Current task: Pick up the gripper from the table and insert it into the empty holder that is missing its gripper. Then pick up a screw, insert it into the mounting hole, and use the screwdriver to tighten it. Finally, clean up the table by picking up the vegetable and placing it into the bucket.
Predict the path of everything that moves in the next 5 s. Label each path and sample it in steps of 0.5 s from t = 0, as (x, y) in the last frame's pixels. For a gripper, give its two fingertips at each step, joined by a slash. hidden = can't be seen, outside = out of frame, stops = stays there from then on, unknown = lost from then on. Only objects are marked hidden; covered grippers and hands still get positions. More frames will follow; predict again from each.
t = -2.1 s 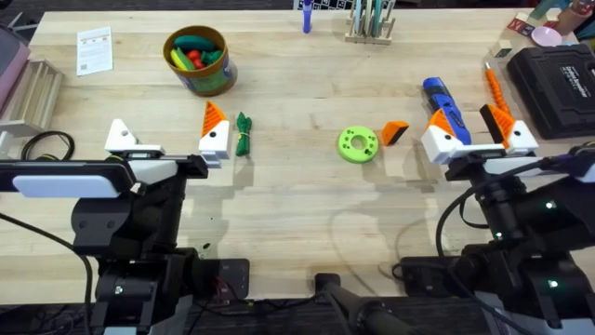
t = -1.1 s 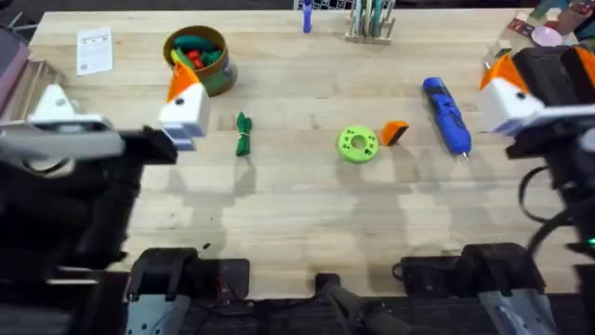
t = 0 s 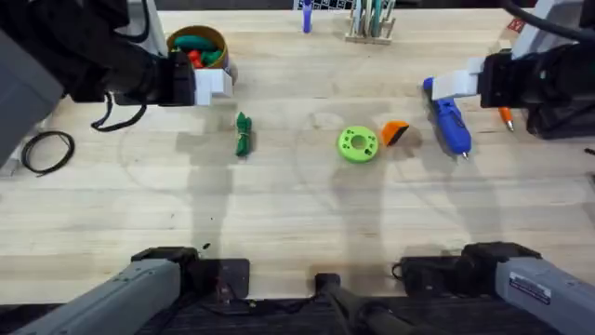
left gripper: (135, 87)/(216, 82) (192, 116)/(256, 124) (206, 126)/(261, 137) (230, 127)/(240, 137) (223, 98)/(233, 106) (206, 87)/(218, 93) (157, 84)/(242, 85) (152, 73)/(239, 78) (145, 65)/(234, 77) (134, 69)/(233, 76) (155, 95)/(249, 109)

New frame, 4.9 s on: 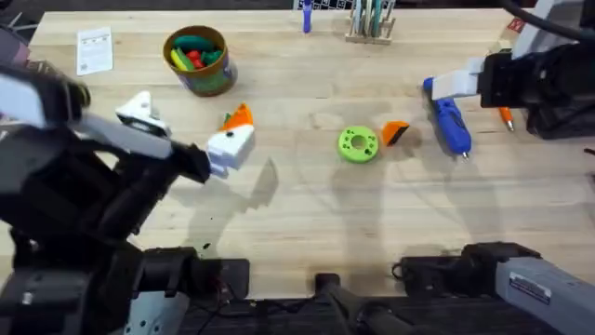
left gripper: (147, 92)/(244, 103) (186, 107)/(270, 130) (232, 130)/(297, 177) (243, 133)/(303, 195) stops
right gripper: (446, 90)/(517, 87) (446, 90)/(517, 87) (446, 90)/(517, 87) (446, 90)/(517, 87) (446, 90)/(517, 87) (446, 90)/(516, 87) (433, 96)/(500, 93) (406, 112)/(462, 106) (383, 129)/(432, 120) (375, 136)/(421, 128) (378, 135)/(417, 129)

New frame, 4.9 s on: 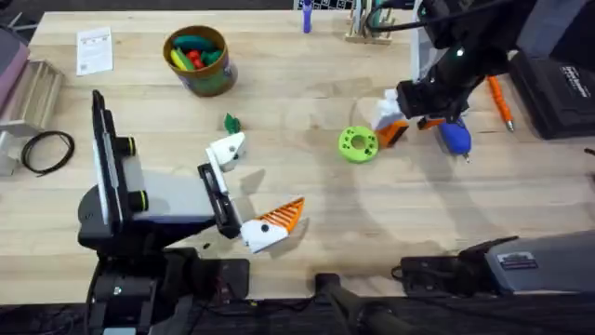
orange gripper finger: (394, 132) (394, 132) (394, 132) (395, 105) (349, 82) (308, 105) (297, 102) (284, 125) (270, 147) (270, 156) (268, 154)
right gripper: (377, 135)/(418, 128) (380, 138)/(411, 130) (388, 135)/(404, 131) (396, 108)/(406, 109) (353, 82)/(361, 89) (319, 104)/(324, 114) (310, 100)/(316, 113) (297, 121)/(303, 133) (284, 141)/(291, 152) (282, 151)/(288, 163) (280, 149)/(287, 162)

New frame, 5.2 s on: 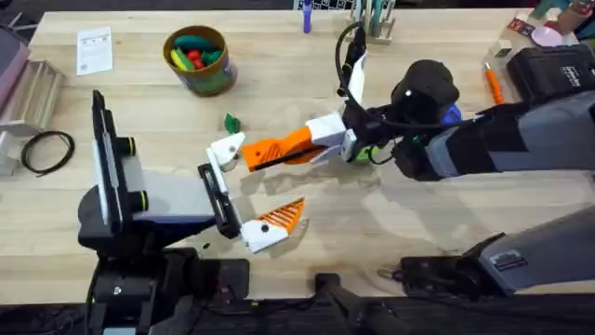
orange gripper finger: (268, 154) (265, 153) (259, 153) (251, 153) stops
left gripper: (244, 133)/(304, 197) (244, 133)/(304, 197) (242, 132)/(303, 196) (243, 132)/(303, 196) (242, 132)/(303, 196) (242, 132)/(303, 196) (242, 132)/(303, 196) (243, 132)/(303, 196) (243, 132)/(303, 195) (278, 146)/(304, 197) (279, 147)/(304, 197)
right gripper: (280, 149)/(286, 161) (278, 148)/(284, 161) (271, 147)/(277, 160) (263, 147)/(269, 159) (256, 145)/(262, 157) (255, 145)/(261, 156) (255, 144)/(261, 156) (254, 143)/(261, 156) (252, 141)/(259, 154) (245, 136)/(259, 154) (267, 111)/(274, 130)

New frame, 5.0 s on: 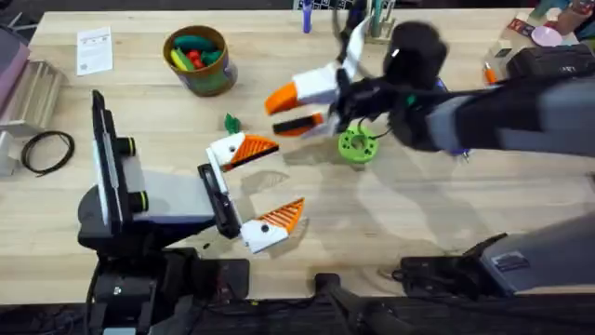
right gripper: (267, 111)/(274, 130) (309, 82)/(329, 100) (353, 120)/(383, 108) (355, 144)/(394, 126) (347, 150)/(384, 140) (350, 158)/(377, 151) (353, 158)/(371, 153) (355, 155)/(366, 153) (359, 157)/(366, 155) (364, 154)/(370, 153) (362, 147)/(367, 146)

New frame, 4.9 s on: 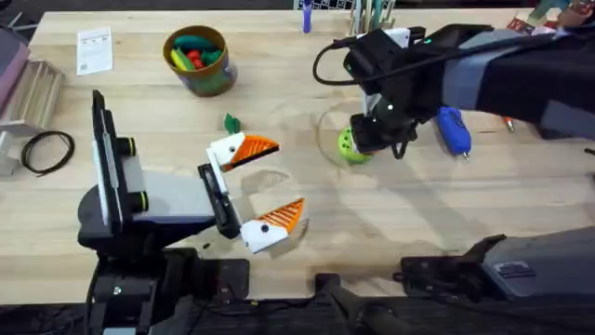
right gripper: (363, 154)/(368, 153) (357, 120)/(363, 119) (352, 85)/(358, 85) (287, 109)/(292, 109) (221, 133)/(227, 134) (223, 140)/(229, 141) (225, 148)/(231, 149) stops

